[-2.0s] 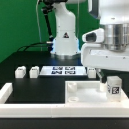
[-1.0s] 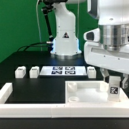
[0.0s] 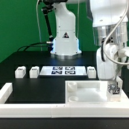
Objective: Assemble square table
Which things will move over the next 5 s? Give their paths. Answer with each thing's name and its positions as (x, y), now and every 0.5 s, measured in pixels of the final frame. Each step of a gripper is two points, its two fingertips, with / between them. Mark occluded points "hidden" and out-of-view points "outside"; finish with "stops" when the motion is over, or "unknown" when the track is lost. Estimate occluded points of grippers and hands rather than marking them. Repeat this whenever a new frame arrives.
gripper: (118, 83)/(115, 88) (121, 83)/(119, 90) (117, 82)/(127, 90) (108, 83)/outside (104, 85)/(128, 85) (106, 87)/(125, 86) (109, 86)/(120, 87) (109, 85)/(118, 88) (111, 85)/(116, 88) (114, 85)/(113, 89) (114, 84)/(112, 89)

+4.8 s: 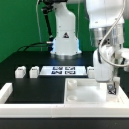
gripper: (114, 85)/(112, 88) (115, 83)/(112, 91) (121, 72)/(120, 79) (121, 72)/(120, 79) (121, 71)/(121, 78) (115, 65)/(124, 69) (112, 66)/(128, 69) (97, 69)/(116, 70) (94, 72)/(115, 71) (90, 72)/(109, 71) (88, 72)/(105, 71)

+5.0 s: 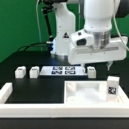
white table leg: (92, 72) (92, 72) (92, 72) (91, 72) (91, 72) (91, 70) (89, 61) (88, 55) (87, 53) (85, 57) (80, 60)
gripper: (88, 72)/(105, 71) (86, 72)/(103, 71) (85, 72)/(101, 72) (85, 72)/(101, 73) (86, 72)/(99, 73) (89, 73)/(95, 73) (88, 68)/(95, 68) (84, 54)/(92, 53) (82, 49)/(90, 48) (81, 52)/(90, 51) (74, 53)/(84, 52)

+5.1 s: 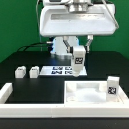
white table leg: (78, 61) (72, 63) (62, 72) (70, 80) (75, 86) (74, 88) (74, 88) (74, 88) (74, 88) (73, 88) (72, 88)
gripper: (73, 53)/(83, 53) (66, 54)/(76, 55) (55, 62)/(66, 62) (67, 73)/(77, 73) (69, 78)/(80, 78) (64, 79)/(83, 79) (62, 79)/(85, 79) (64, 81)/(87, 79) (64, 84)/(88, 81) (62, 85)/(80, 83) (66, 84)/(76, 84)

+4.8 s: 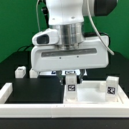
gripper: (65, 84)/(77, 83) (67, 84)/(77, 85) (70, 83)/(74, 86) (72, 83)/(76, 87) (66, 84)/(84, 87) (60, 85)/(83, 86) (67, 85)/(76, 86) (68, 84)/(72, 87) (69, 84)/(69, 87) (69, 83)/(80, 89) (65, 85)/(87, 86)

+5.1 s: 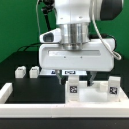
gripper: (65, 85)/(88, 86) (70, 86)/(80, 86) (72, 85)/(77, 88) (74, 85)/(75, 89) (68, 85)/(82, 90) (65, 84)/(87, 86) (69, 84)/(82, 86) (68, 83)/(74, 86) (69, 83)/(69, 88) (66, 82)/(75, 89) (67, 87)/(88, 90)

